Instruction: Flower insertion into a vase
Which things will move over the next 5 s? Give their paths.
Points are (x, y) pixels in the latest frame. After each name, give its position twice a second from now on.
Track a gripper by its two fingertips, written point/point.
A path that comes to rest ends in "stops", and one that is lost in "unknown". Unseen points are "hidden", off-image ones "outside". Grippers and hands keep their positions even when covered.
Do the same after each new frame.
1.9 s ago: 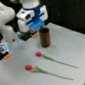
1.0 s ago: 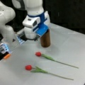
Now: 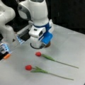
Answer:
gripper: (42, 47)/(48, 40) (44, 51)/(50, 44) (46, 54)/(52, 46) (46, 54)/(52, 46) (46, 54)/(52, 46) (46, 53)/(52, 46) (49, 56)/(54, 48) (51, 59)/(56, 52) (53, 63)/(58, 55) (53, 64)/(58, 56) (54, 63)/(57, 59)

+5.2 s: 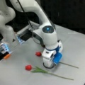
red tulip: (56, 60) (56, 60) (53, 55) (48, 47) (43, 38) (41, 35) (41, 35) (41, 35) (41, 34) (40, 31) (40, 27)
gripper: (55, 62)/(56, 60) (55, 61)/(55, 60) (52, 56)/(53, 55) (47, 48)/(47, 48) (42, 39)/(43, 39) (40, 35)/(40, 35) (40, 35)/(40, 34) (40, 35)/(40, 34) (39, 35)/(40, 34) (39, 31)/(39, 31) (40, 28)/(41, 27)

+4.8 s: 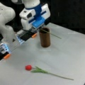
red tulip: (41, 29) (40, 24) (35, 18) (34, 17) (33, 16) (31, 15) (29, 18) (28, 19) (27, 16) (28, 14) (30, 14)
gripper: (39, 29)/(40, 29) (40, 24)/(40, 24) (36, 19)/(36, 19) (33, 18)/(34, 18) (32, 16)/(33, 15) (30, 15)/(31, 15) (28, 19)/(29, 18) (27, 19)/(28, 19) (26, 16)/(27, 15) (28, 15)/(29, 15) (30, 15)/(30, 14)

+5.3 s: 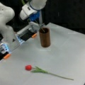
red tulip: (31, 14) (32, 14) (32, 15) (35, 18) (36, 21) (38, 23) (39, 25) (36, 24) stops
gripper: (30, 15)/(31, 15) (31, 15)/(31, 15) (32, 15)/(33, 15) (36, 20)/(36, 20) (38, 23)/(38, 23) (40, 26)/(41, 26) (41, 27)/(41, 27) (39, 27)/(45, 23) (37, 28)/(46, 23) (34, 32)/(43, 27) (32, 40)/(42, 34)

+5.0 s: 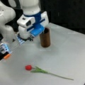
gripper: (32, 40)/(42, 34) (40, 46)/(48, 39) (44, 50)/(53, 42) (44, 58)/(52, 50) (44, 66)/(52, 57) (46, 73)/(53, 64) (45, 75)/(52, 66) (46, 76)/(52, 67) (46, 78)/(52, 69) (46, 78)/(52, 69) (50, 76)/(52, 72)

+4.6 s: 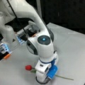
red tulip: (48, 73) (48, 73) (49, 72) (48, 68) (48, 63) (48, 58) (48, 52) (46, 47) (42, 41) (40, 34) (40, 27)
gripper: (47, 78)/(52, 70) (50, 75)/(52, 73) (51, 74)/(51, 74) (50, 70)/(50, 70) (50, 65)/(50, 65) (49, 58)/(49, 58) (50, 53)/(50, 53) (47, 49)/(47, 48) (44, 43)/(44, 43) (41, 35)/(41, 35) (42, 28)/(42, 28)

